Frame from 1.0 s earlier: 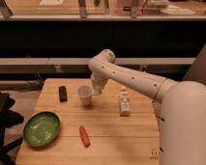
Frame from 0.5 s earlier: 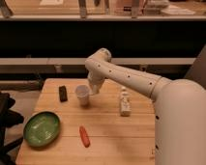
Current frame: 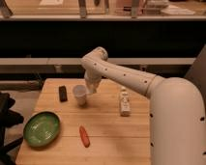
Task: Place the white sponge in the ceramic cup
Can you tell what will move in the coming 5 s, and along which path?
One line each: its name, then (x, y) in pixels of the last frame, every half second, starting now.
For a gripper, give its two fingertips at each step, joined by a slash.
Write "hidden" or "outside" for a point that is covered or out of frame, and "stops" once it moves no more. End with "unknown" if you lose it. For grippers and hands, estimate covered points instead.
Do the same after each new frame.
white cup: (80, 95) (79, 95) (78, 95) (76, 95) (76, 95) (74, 95) (73, 94) (73, 94) (72, 94) stops
white sponge: (91, 92) (90, 91) (88, 91) (86, 91) (85, 91) (84, 91) (84, 91) (83, 91) (82, 91) stops
robot's right gripper: (94, 89)/(92, 89) (92, 89)/(90, 89) (90, 89)/(88, 89) (88, 89)/(86, 89) (88, 89)/(86, 89) (87, 88)/(85, 88) (86, 88)/(84, 88) (85, 88)/(83, 88) (85, 88)/(83, 88) stops

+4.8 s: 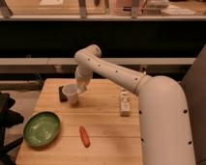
white sponge: (81, 90) (81, 90) (79, 90) (79, 90) (78, 89) (77, 89) (77, 89) (76, 88) stops
robot's right gripper: (83, 88)/(81, 88) (83, 88)/(81, 88) (81, 87)/(79, 88) (80, 87)/(78, 88) (79, 87)/(77, 87) (78, 87)/(76, 87) (78, 87)/(76, 87) (78, 86)/(76, 87) (77, 86)/(75, 87) (79, 86)/(72, 87) (82, 84)/(69, 88)

